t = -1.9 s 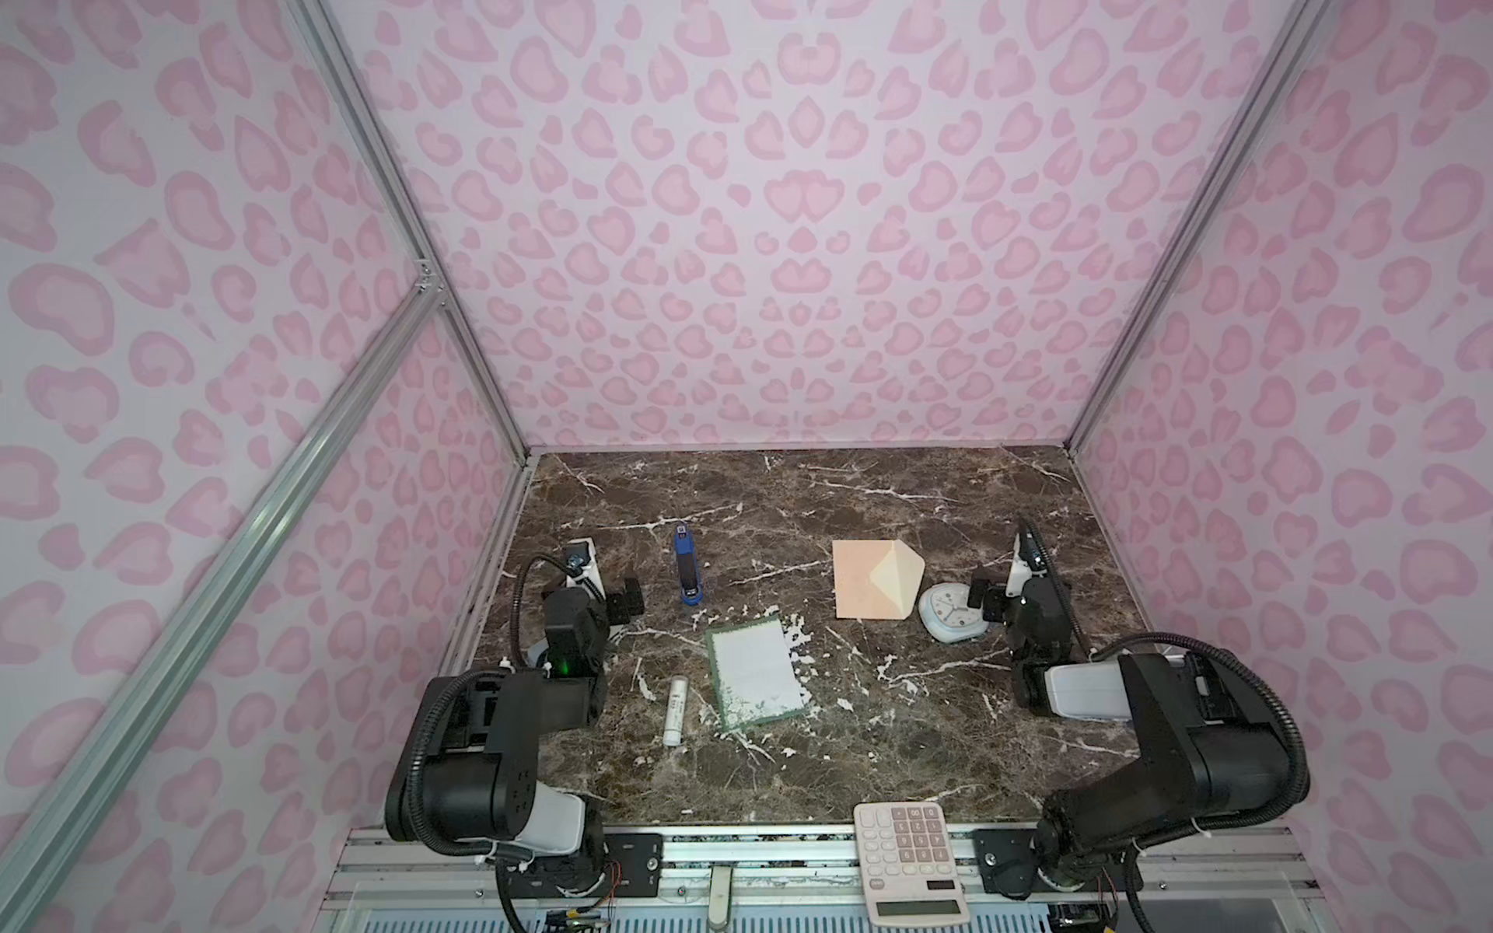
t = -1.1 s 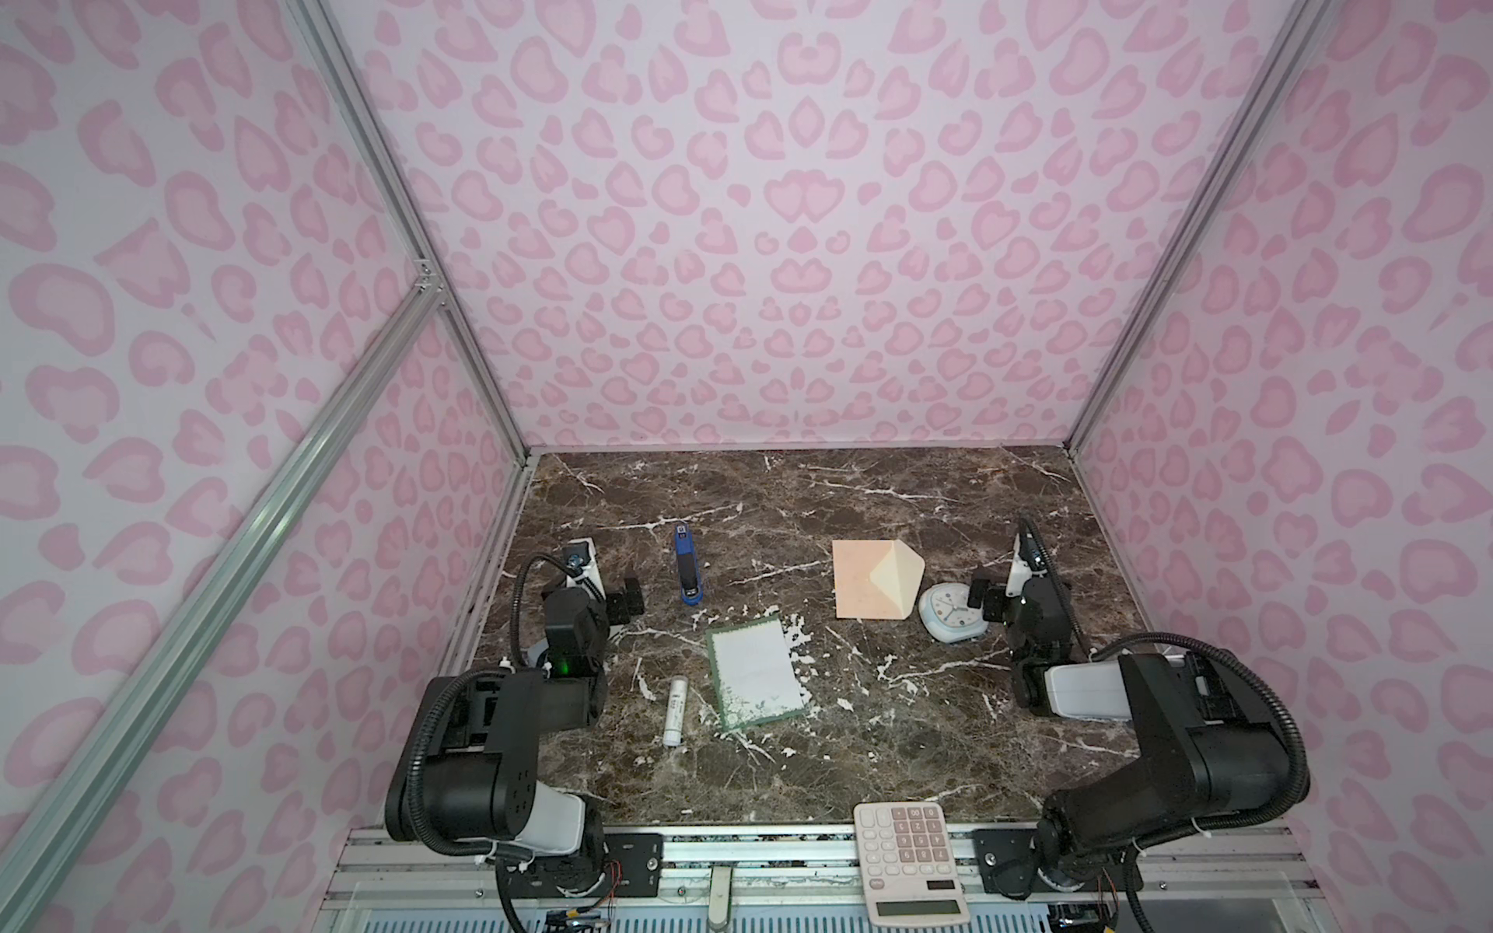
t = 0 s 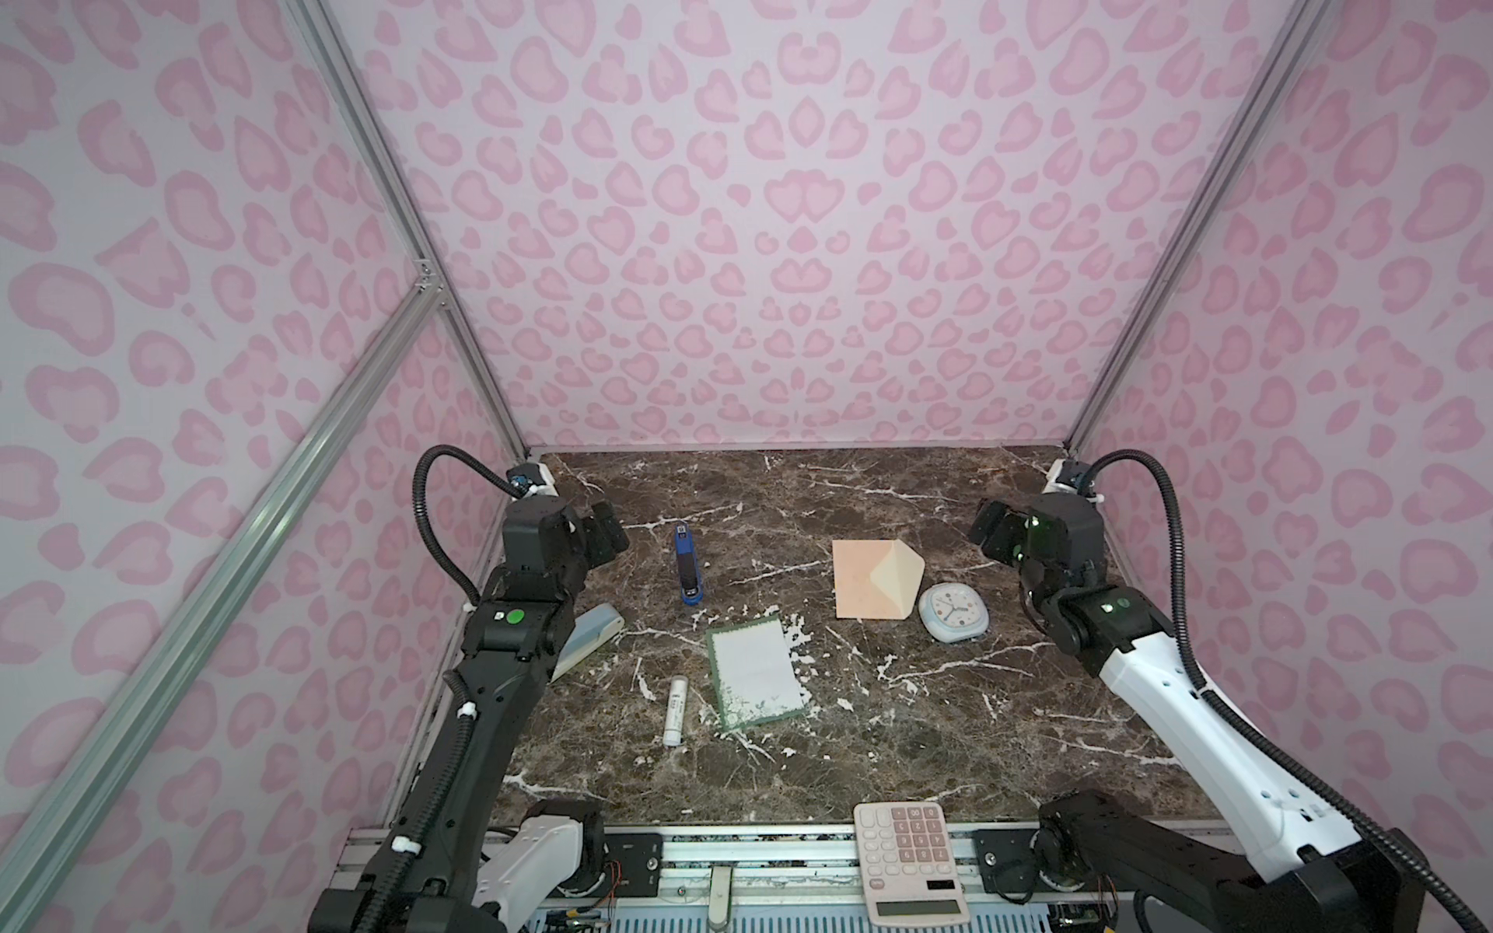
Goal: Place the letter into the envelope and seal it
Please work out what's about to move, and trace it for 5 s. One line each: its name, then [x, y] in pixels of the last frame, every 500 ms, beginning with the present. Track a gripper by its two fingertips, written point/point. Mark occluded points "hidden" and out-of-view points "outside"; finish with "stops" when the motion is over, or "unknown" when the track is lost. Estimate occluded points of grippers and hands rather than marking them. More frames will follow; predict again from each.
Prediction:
white letter with green border: [756, 672] [756, 672] [756, 672] [756, 672] [756, 672] [756, 672] [756, 672] [755, 671] [754, 669] [756, 666] [775, 646]
robot's left gripper: [554, 530]/[605, 508] [645, 594]/[690, 583] [678, 634]/[720, 624] [697, 644]/[738, 636] [709, 656]/[747, 646] [716, 661]/[753, 651] [722, 664]/[758, 654] [724, 669]/[760, 659] [725, 668]/[760, 658] [724, 669]/[760, 659] [717, 612]/[761, 609]
robot's right gripper: [983, 502]/[1041, 525] [873, 583]/[920, 592] [823, 644]/[862, 655] [803, 679]/[832, 691] [790, 696]/[815, 708] [787, 699]/[809, 711] [786, 697]/[806, 709] [782, 694]/[797, 703] [782, 692]/[794, 699] [786, 691]/[787, 692] [797, 646]/[798, 646]

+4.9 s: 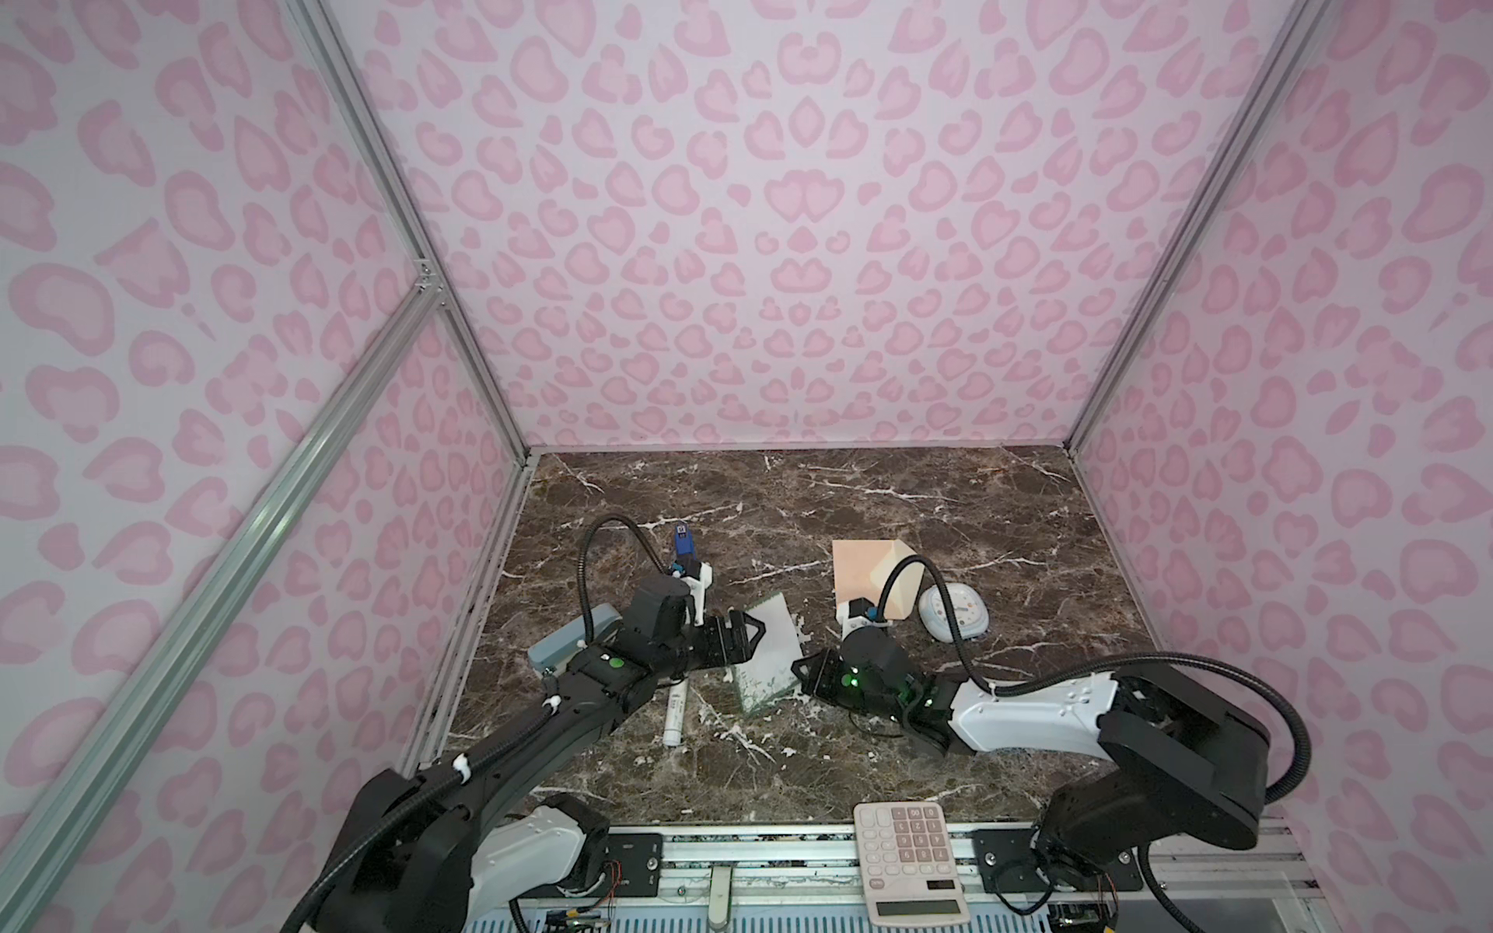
white letter with green border: [768, 651] [803, 628] [825, 617] [816, 630] [813, 629] [807, 625] [803, 623] [810, 623] [816, 627] [821, 633] [819, 639]
robot's left gripper: [722, 634]/[764, 627] [680, 559]/[735, 579] [682, 534]/[733, 571] [698, 531]/[735, 564] [728, 552]/[761, 592] [748, 576]/[776, 619] [764, 591]/[788, 635] [720, 557]/[759, 601] [729, 554]/[763, 588] [766, 588]/[791, 633] [779, 596]/[801, 640]
robot's right gripper: [794, 666]/[795, 666] [838, 606]/[839, 606] [870, 628]/[870, 627] [866, 640]/[867, 639] [864, 636]/[864, 634] [859, 628]/[859, 627] [852, 626]/[852, 625] [859, 626]/[859, 625] [873, 629]/[874, 628] [865, 630]/[865, 629] [856, 628]/[856, 627]

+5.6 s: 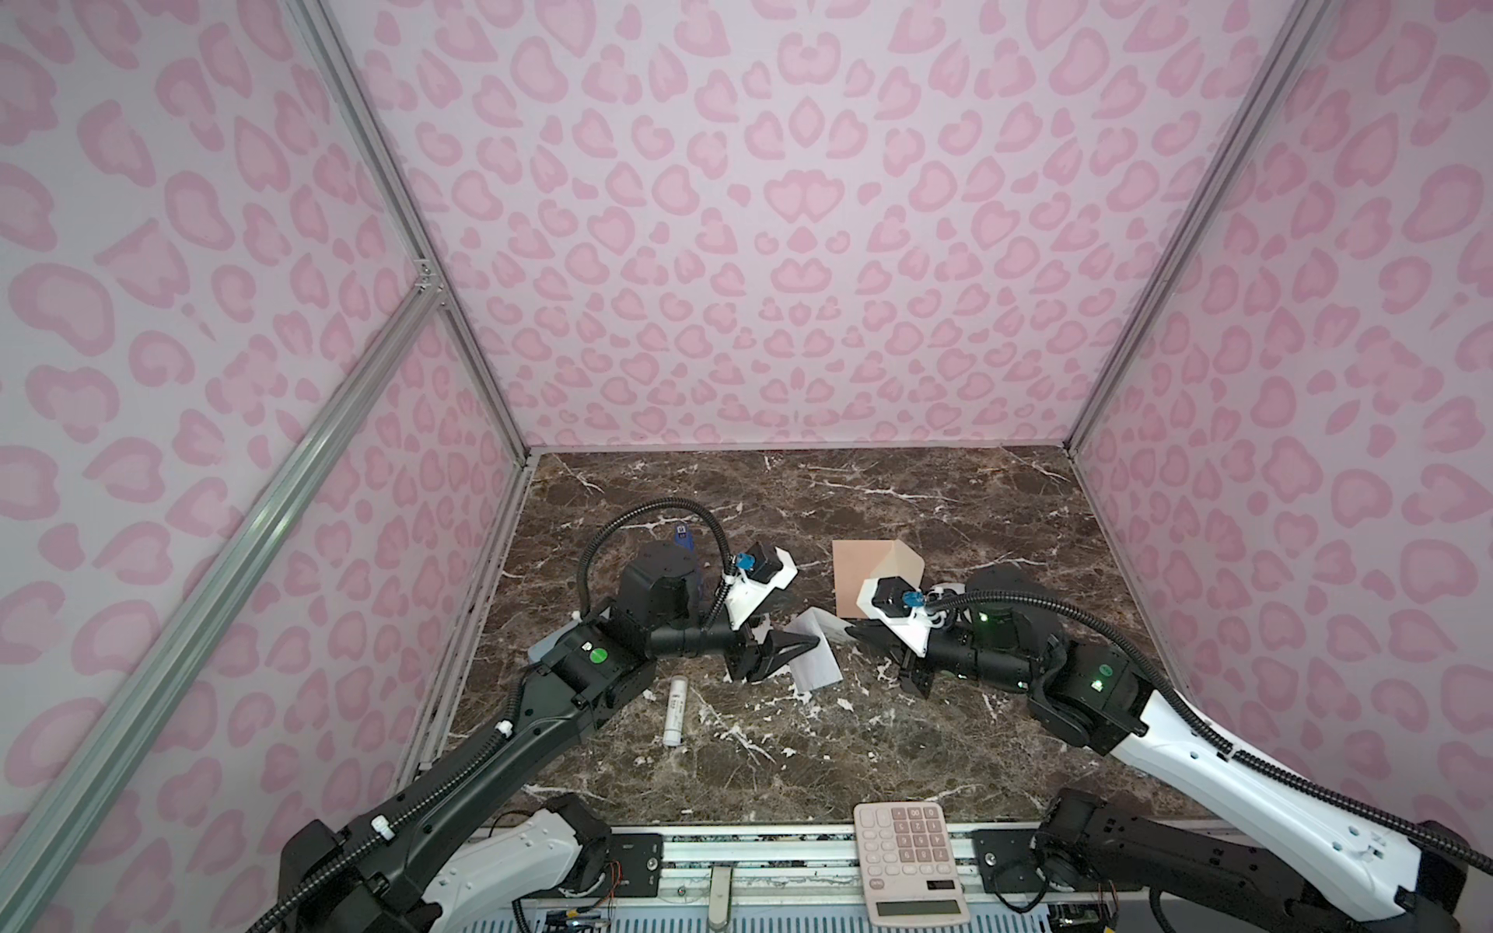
robot's left gripper: [799, 602]/[816, 641] [806, 613]/[818, 644] [810, 621]/[816, 637] [814, 630]/[814, 630] [795, 618]/[795, 618] [818, 635]/[818, 635] [818, 642]/[818, 642] [807, 626]/[820, 665] [808, 613]/[821, 648] [821, 639]/[823, 646] [810, 631]/[810, 631]
robot's right gripper: [846, 630]/[847, 629] [841, 635]/[842, 633] [839, 638]/[839, 637] [841, 637]/[843, 633] [867, 636]/[882, 598] [831, 657]/[841, 617] [833, 647]/[835, 635] [850, 641]/[850, 639] [866, 646]/[867, 644] [872, 641]/[873, 639] [862, 658]/[872, 620]

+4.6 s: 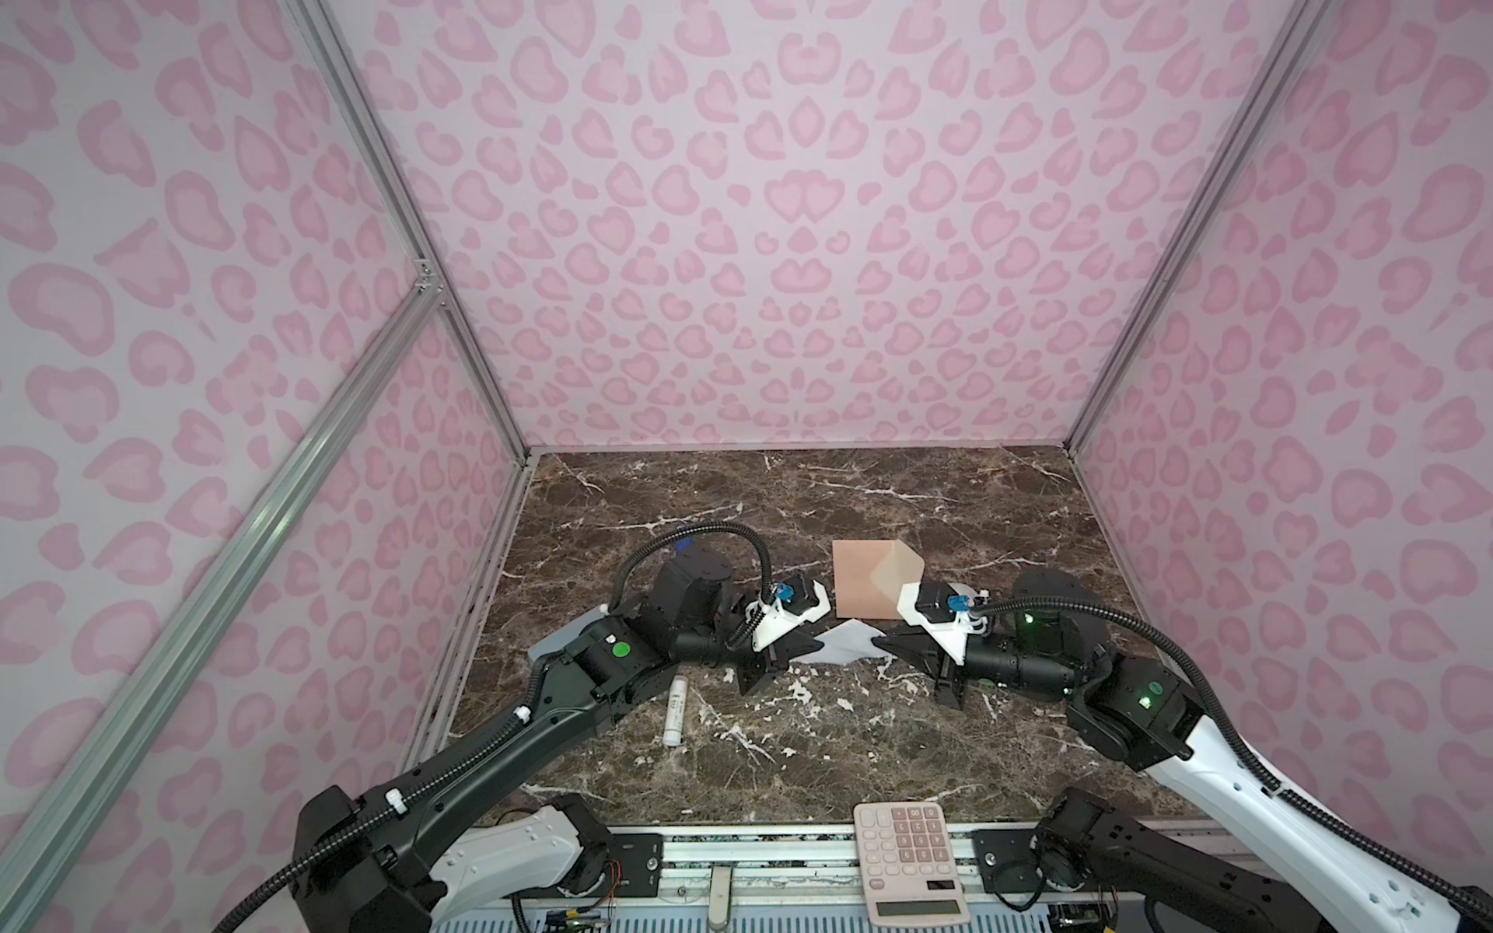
white letter with green border: [837, 644] [835, 629] [834, 638] [831, 646] [833, 648] [835, 651] [833, 648] [828, 641] [818, 615] [807, 588] [789, 574]
robot's left gripper: [821, 643]/[821, 643] [808, 633]/[808, 633] [805, 641]/[805, 641] [801, 639]/[806, 652] [815, 628]/[822, 650] [830, 645]/[831, 646] [821, 648]/[824, 657] [812, 650]/[814, 655] [813, 655]/[813, 655] [789, 606]/[789, 606] [774, 587]/[774, 587]
robot's right gripper: [873, 640]/[873, 638] [858, 658]/[867, 618] [835, 638]/[838, 617] [831, 633]/[831, 631] [832, 641]/[832, 638] [834, 645]/[835, 642] [838, 636]/[838, 634] [842, 632]/[842, 630] [844, 632]/[845, 629] [855, 624]/[873, 584] [855, 608]/[877, 577]

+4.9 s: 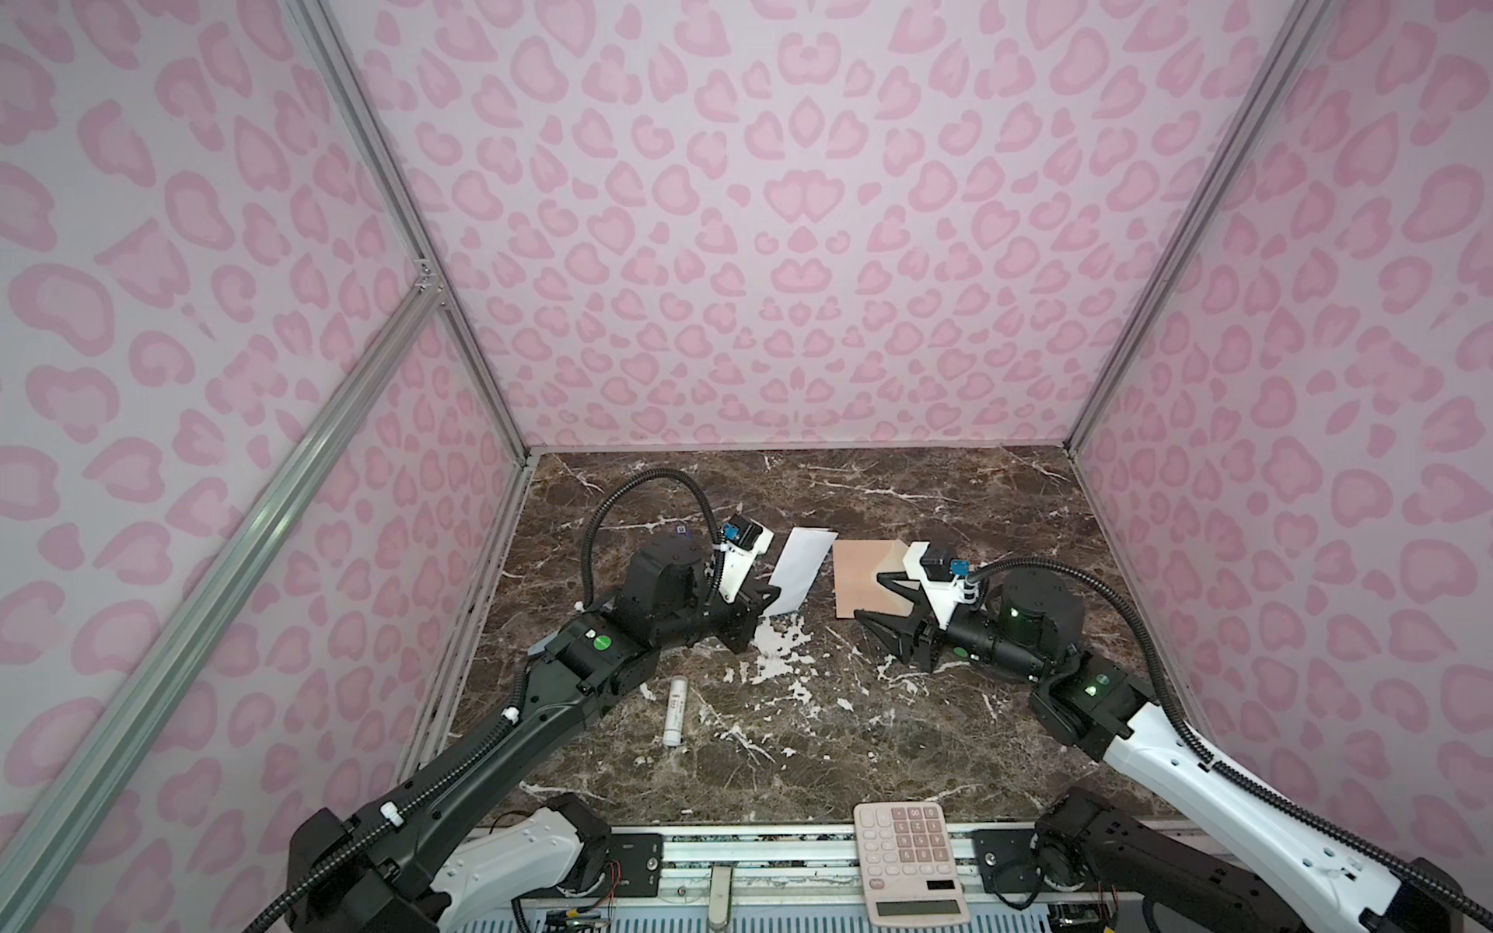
white letter with green border: [795, 574] [763, 574] [744, 595] [739, 616] stops
robot's left gripper: [778, 590]/[778, 590] [751, 587]/[751, 587] [742, 612]/[742, 612] [736, 630]/[736, 630] [719, 642]/[732, 639] [702, 633]/[737, 626] [732, 599]/[769, 604] [734, 593]/[783, 607] stops
robot's right gripper: [855, 612]/[876, 579] [858, 594]/[883, 570] [857, 598]/[882, 577] [854, 597]/[879, 577] [854, 599]/[879, 578] [859, 590]/[887, 572] [913, 533]/[946, 533] [918, 542]/[945, 547] [911, 561]/[930, 565] [913, 581]/[918, 582] [914, 567]/[915, 567]

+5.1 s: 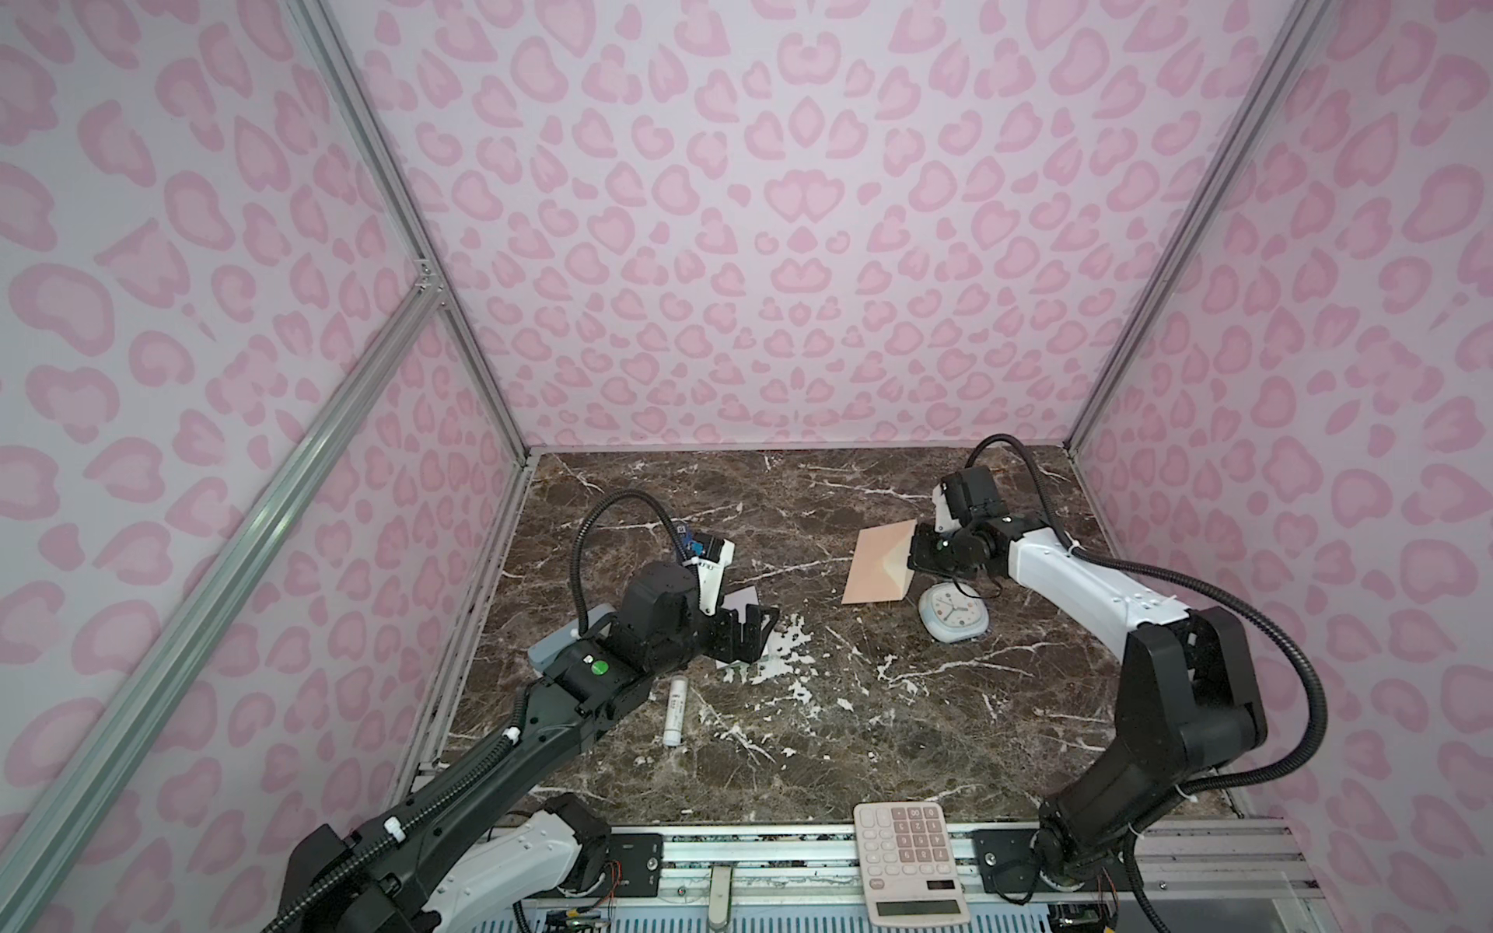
peach envelope: [884, 562] [877, 583] [847, 667] [819, 681] [821, 692] stops
robot's left gripper: [728, 598]/[777, 612] [709, 601]/[760, 613] [688, 616]/[740, 625] [682, 626]/[735, 632] [683, 627]/[737, 634] [683, 627]/[736, 632] [675, 648]/[729, 649] [665, 699]/[711, 692] [670, 712]/[700, 709] stops
robot's right gripper: [912, 560]/[913, 560] [900, 579]/[901, 579] [865, 659]/[866, 659] [856, 681]/[857, 681] [859, 696]/[862, 696] [859, 685]/[891, 687] [875, 650]/[908, 651] [857, 644]/[888, 642] stops

